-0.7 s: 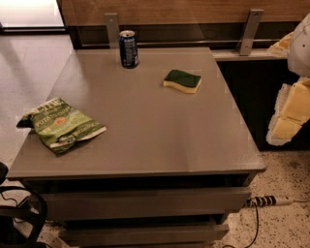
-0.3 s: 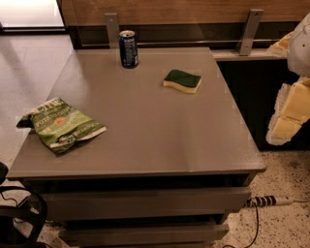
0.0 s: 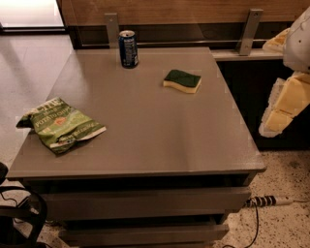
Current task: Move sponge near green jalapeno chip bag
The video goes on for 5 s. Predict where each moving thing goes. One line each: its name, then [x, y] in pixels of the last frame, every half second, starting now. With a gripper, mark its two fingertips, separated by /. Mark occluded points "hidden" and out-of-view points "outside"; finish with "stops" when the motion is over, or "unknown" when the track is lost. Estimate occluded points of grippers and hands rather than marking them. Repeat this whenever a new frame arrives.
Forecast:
green and yellow sponge: [182, 81] [182, 81] [182, 81] [182, 81] [182, 81] [182, 81] [182, 81] [182, 81] [180, 81] [177, 81] [175, 81]
robot gripper: [263, 133]/[263, 47] [243, 111]/[251, 37] [227, 101]/[241, 39] [213, 97]/[232, 46] [204, 96]/[225, 53] [198, 99]/[220, 59] [193, 102]/[216, 64] [185, 104]/[208, 69] [178, 101]/[197, 71] [173, 96]/[188, 73] [173, 94]/[186, 74]

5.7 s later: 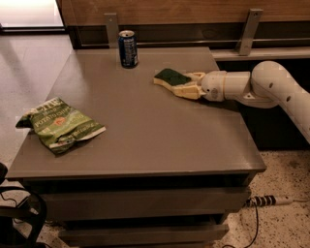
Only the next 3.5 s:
green and yellow sponge: [172, 80] [172, 78] [170, 80] [159, 92] [139, 108] [124, 121] [118, 125] [117, 125]
robot gripper: [173, 90]/[184, 75] [173, 88]/[184, 71] [172, 90]/[182, 72] [163, 106]/[171, 83] [144, 122]/[152, 97] [130, 134]/[136, 108] [124, 137]/[130, 112] [123, 137]/[129, 111]

